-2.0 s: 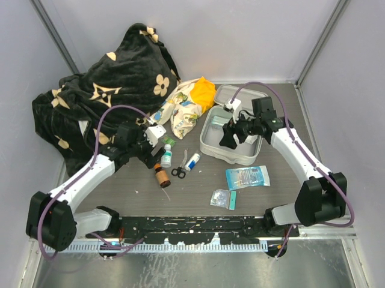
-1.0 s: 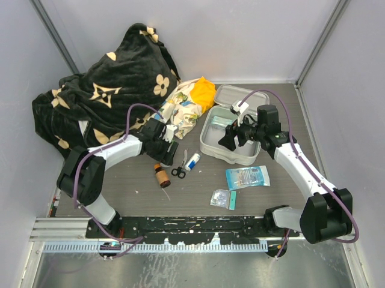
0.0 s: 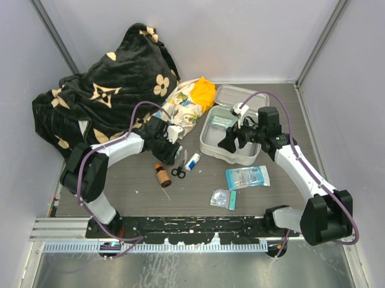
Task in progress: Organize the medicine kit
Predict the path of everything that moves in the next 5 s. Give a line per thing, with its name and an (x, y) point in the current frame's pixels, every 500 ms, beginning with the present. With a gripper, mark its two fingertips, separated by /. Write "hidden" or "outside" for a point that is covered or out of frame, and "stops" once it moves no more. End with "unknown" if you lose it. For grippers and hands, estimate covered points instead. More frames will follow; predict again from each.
white bottle with green label: (173, 155) (184, 150) (191, 155) (189, 158) (189, 159) (202, 151) (224, 137) (222, 133) (216, 133) (215, 135) (214, 141)
left gripper: (171, 164)/(180, 146) (177, 160)/(179, 146) (182, 166)/(182, 149) (182, 168)/(183, 152) (183, 169)/(184, 152) (181, 164)/(180, 145) (177, 156)/(173, 133) stops
right gripper: (218, 145)/(233, 152) (212, 150)/(228, 158) (198, 146)/(196, 166) (192, 151)/(191, 168) (192, 153)/(191, 168) (206, 146)/(203, 159) (226, 132)/(223, 145) (223, 127)/(221, 141) (217, 126)/(215, 139) (216, 128)/(214, 142) (216, 132)/(214, 146)

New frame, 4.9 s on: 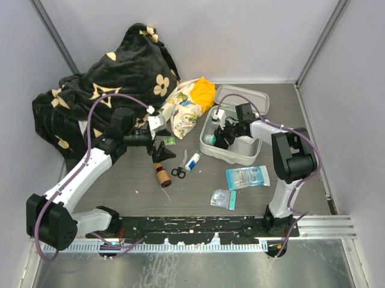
brown bottle with orange cap: (162, 176) (162, 176) (162, 176) (162, 176) (164, 176) (170, 175) hidden hidden (170, 155) (174, 157) (175, 161)
left gripper: (176, 156)/(171, 134) (175, 157)/(171, 135) (169, 163)/(168, 142) (158, 172)/(168, 150) (163, 174)/(174, 150) (172, 179)/(184, 157) (170, 178)/(183, 159) (165, 175)/(180, 158) (164, 169)/(176, 155) (166, 169)/(172, 154) (167, 172)/(170, 156)
right gripper: (216, 133)/(214, 146) (215, 132)/(214, 148) (216, 129)/(218, 144) (221, 127)/(234, 139) (226, 127)/(236, 142) (227, 128)/(236, 145) (227, 129)/(236, 146) (226, 130)/(236, 147) (216, 141)/(231, 152) (191, 149)/(208, 154) (180, 151)/(196, 154)

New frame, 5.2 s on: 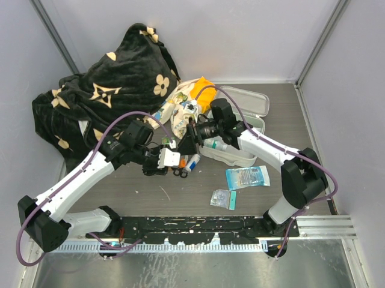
brown bottle with orange cap: (175, 163) (175, 162) hidden hidden hidden hidden (217, 129) (217, 131) (216, 132) (216, 133) (217, 135)
left gripper: (167, 174)/(170, 157) (166, 173)/(169, 156) (165, 171)/(169, 153) (165, 172)/(168, 154) (165, 173)/(168, 155) (164, 172)/(164, 149) (163, 172)/(161, 144) stops
right gripper: (177, 151)/(192, 154) (177, 152)/(189, 157) (178, 157)/(187, 163) (177, 156)/(184, 160) (176, 156)/(183, 160) (202, 136)/(202, 145) (219, 122)/(215, 135) (218, 124)/(216, 138) (218, 125)/(216, 139) stops

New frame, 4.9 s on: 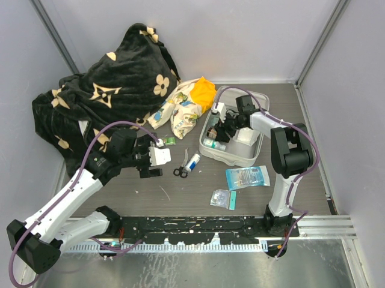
white roll with blue label: (192, 163) (192, 163) (192, 163) (192, 163) (192, 163) (192, 163) hidden (193, 161) (195, 153) (214, 141) (230, 137)
left gripper: (162, 173)/(161, 145) (162, 173)/(160, 145) (161, 174)/(159, 146) (169, 168)/(166, 142) (176, 176)/(185, 157) (185, 172)/(200, 154) (189, 170)/(203, 155) (189, 166)/(200, 153) (189, 160)/(199, 146) (209, 147)/(217, 134) (230, 143)/(236, 129)
right gripper: (217, 127)/(217, 141) (216, 127)/(218, 142) (217, 128)/(219, 143) (217, 119)/(219, 134) (228, 122)/(231, 140) (242, 128)/(247, 144) (241, 131)/(249, 145) (241, 132)/(249, 146) (245, 130)/(252, 144) (259, 123)/(260, 139) (269, 115)/(267, 136)

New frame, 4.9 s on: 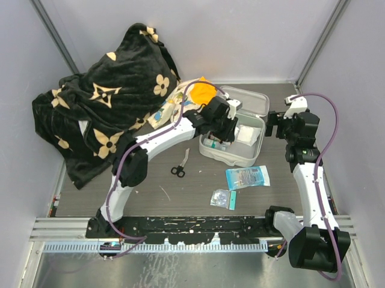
white roll with blue label: (230, 137) hidden hidden hidden (232, 147) stops
left gripper: (229, 142)/(236, 127) (231, 146)/(237, 133) (232, 151)/(239, 138) (234, 149)/(243, 132) (233, 149)/(245, 127) (214, 150)/(231, 130) (167, 140)/(178, 120) (167, 145)/(178, 126) (168, 146)/(178, 130) (168, 145)/(175, 135) (170, 144)/(177, 132)

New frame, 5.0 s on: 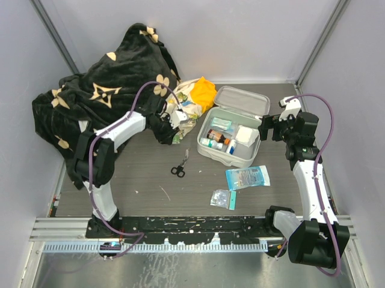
small green box: (174, 139) (200, 134) (215, 128) (221, 125) stops
left gripper: (170, 143)/(177, 132) (195, 139)/(202, 129) (210, 131)/(218, 122) (216, 126)/(225, 119) (214, 129)/(228, 122) (211, 132)/(230, 125) (208, 125)/(229, 117) (188, 145)/(208, 132) (181, 166)/(198, 150) (181, 173)/(198, 156) (183, 172)/(201, 155)

